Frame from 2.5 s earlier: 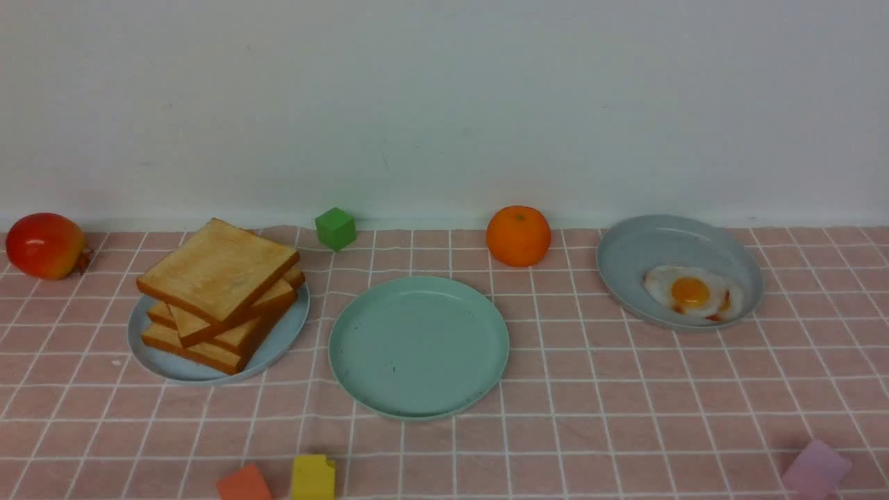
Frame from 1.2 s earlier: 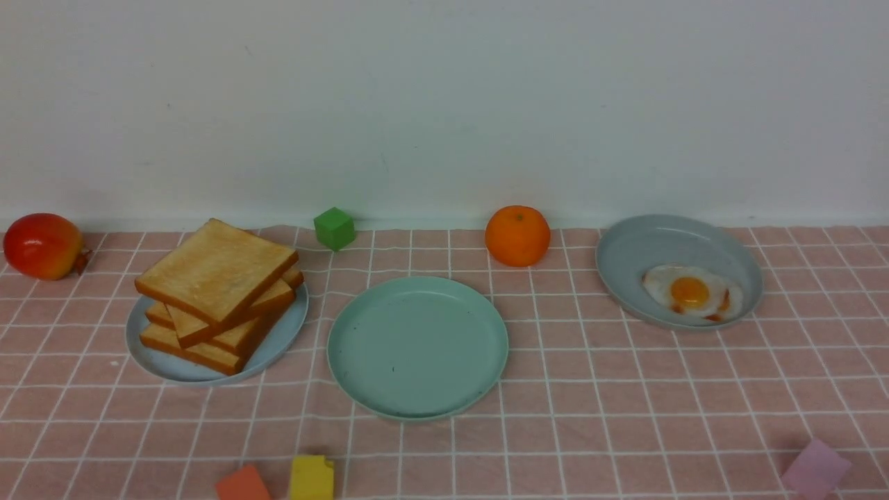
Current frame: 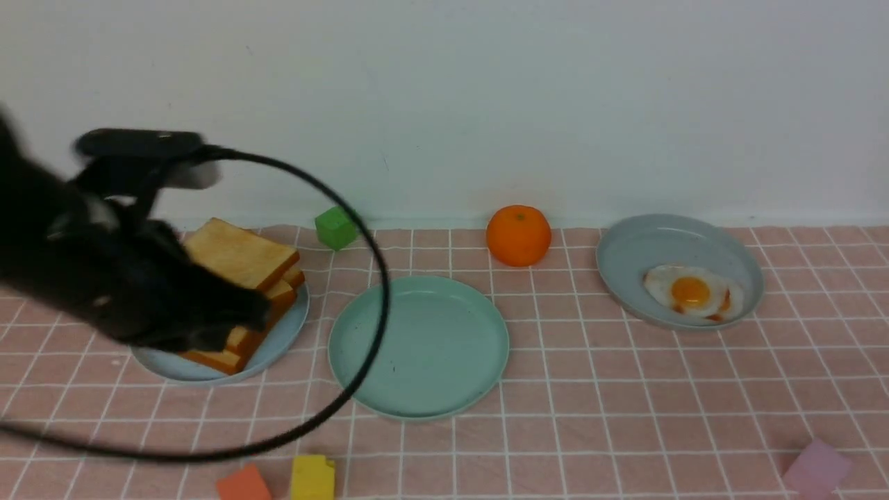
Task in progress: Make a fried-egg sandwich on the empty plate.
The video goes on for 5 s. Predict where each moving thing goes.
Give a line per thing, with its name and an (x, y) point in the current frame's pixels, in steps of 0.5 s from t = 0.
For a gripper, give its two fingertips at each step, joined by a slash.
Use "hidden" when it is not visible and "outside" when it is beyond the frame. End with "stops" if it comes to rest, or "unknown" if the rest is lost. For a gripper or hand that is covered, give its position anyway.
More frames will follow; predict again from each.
toast slice: (218, 272) (218, 272) (218, 272) (214, 276) (211, 280) (222, 255) (365, 315) (399, 334) (408, 349) stops
robot's left gripper: (215, 339)/(215, 339) (237, 268)/(247, 270) (232, 257)/(270, 275) (240, 267)/(276, 282) (251, 277)/(268, 284) (272, 243)/(272, 243) (437, 308)/(437, 308) (452, 340)/(452, 341) (442, 325)/(471, 353) (442, 210)/(442, 210) (138, 348)/(138, 348)
robot's right gripper: outside outside outside outside outside outside outside outside outside outside (740, 275)/(757, 272)

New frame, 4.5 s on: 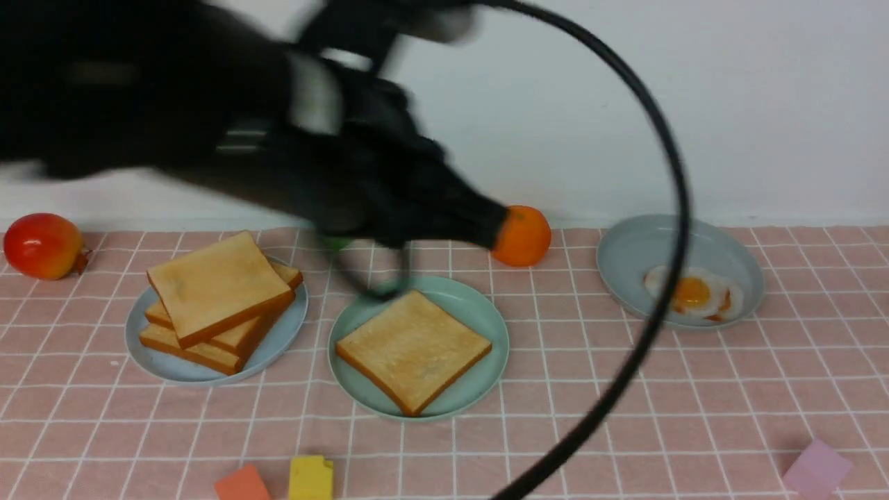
robot's left gripper: (442, 210)/(442, 210) (138, 348)/(138, 348) (113, 284)/(113, 284) (115, 260)/(115, 260) (125, 264)/(125, 264) (180, 276)/(180, 276) (180, 272)/(180, 272) (179, 267)/(179, 267) (174, 259)/(175, 259) (173, 226)/(175, 227) (171, 224)/(174, 226)
robot's right gripper: outside (740, 275)/(757, 272) (744, 265)/(775, 264) (687, 258)/(712, 253) (707, 268)/(737, 271) (698, 271)/(727, 278) (671, 248)/(695, 244) (670, 257)/(684, 242) (671, 253)/(684, 237) (656, 266)/(670, 251) (656, 269)/(662, 261)

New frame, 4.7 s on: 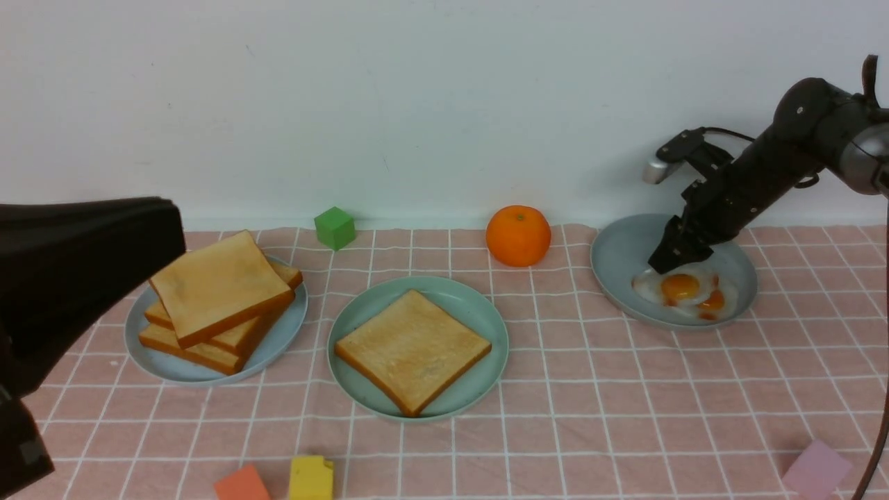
fried egg: (676, 287) (671, 289) (667, 289) (667, 289) (666, 289) (664, 290) (662, 290) (671, 278) (582, 285) (449, 313) (413, 332)
robot's left gripper: (172, 225)/(174, 226) (170, 223)/(173, 225) (168, 219)/(171, 221) (168, 218)/(171, 220) (168, 218)/(170, 219) (168, 218)/(170, 219) (167, 217)/(170, 220) (167, 217)/(171, 220) (156, 300)/(161, 303) (94, 319)/(98, 321) (92, 323)/(97, 325)
robot's right gripper: (655, 268)/(668, 255) (658, 266)/(659, 264) (675, 237)/(675, 237) (685, 227)/(687, 226) (649, 269)/(677, 257) (648, 268)/(674, 257) (643, 274)/(664, 266) (664, 256)/(671, 254) (691, 173)/(699, 172) (437, 279)/(446, 278) (420, 300)/(429, 299)

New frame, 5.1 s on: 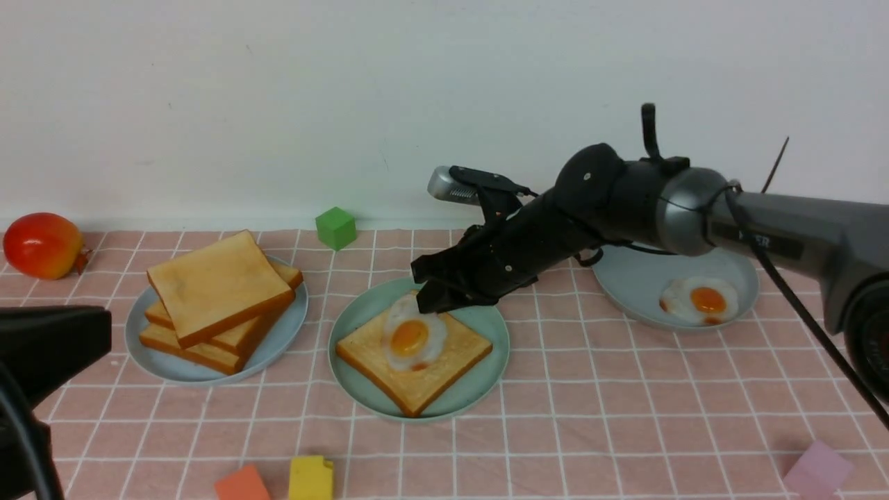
toast slice: (221, 289) (221, 289) (221, 289) (221, 289) (222, 288) (223, 288) (250, 279) (320, 275) (397, 328) (413, 335) (423, 333)
robot's left gripper: (92, 323)/(98, 325) (103, 343)/(110, 346) (236, 353)/(236, 353) (211, 330)/(217, 333) (201, 298)/(233, 321) (222, 304)/(244, 325) (223, 298)/(238, 310) (374, 318)/(384, 326) (417, 332)/(425, 341) (431, 353)/(438, 363) (444, 355)/(451, 363)
robot's right gripper: (420, 301)/(429, 301) (488, 254)/(519, 249) (800, 292)/(802, 291) outside outside outside outside outside outside outside outside

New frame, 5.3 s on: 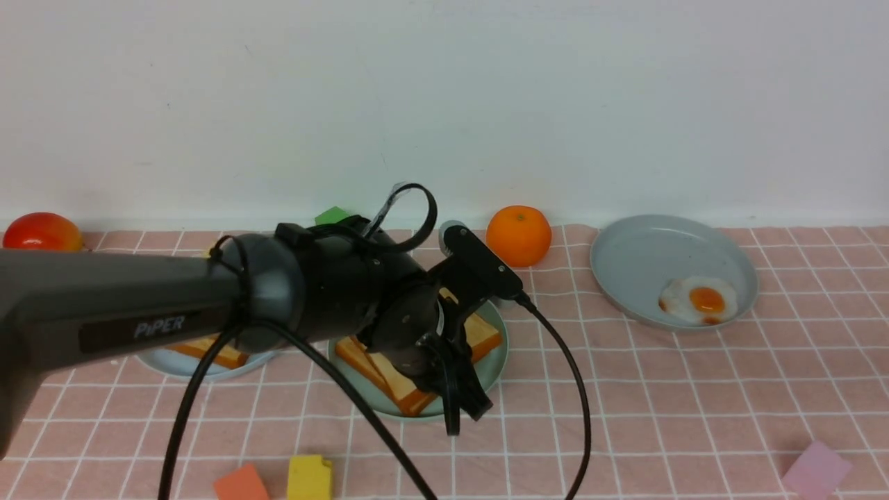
robot's left gripper: (443, 364)/(450, 373) (438, 359)/(454, 376) (438, 295)/(466, 321) (308, 207)/(308, 207) (165, 406)/(165, 406) (171, 430)/(171, 430) (171, 431)/(171, 431) (171, 431)/(172, 432) (170, 431)/(173, 433) (170, 431)/(173, 433) (27, 409)/(27, 409)

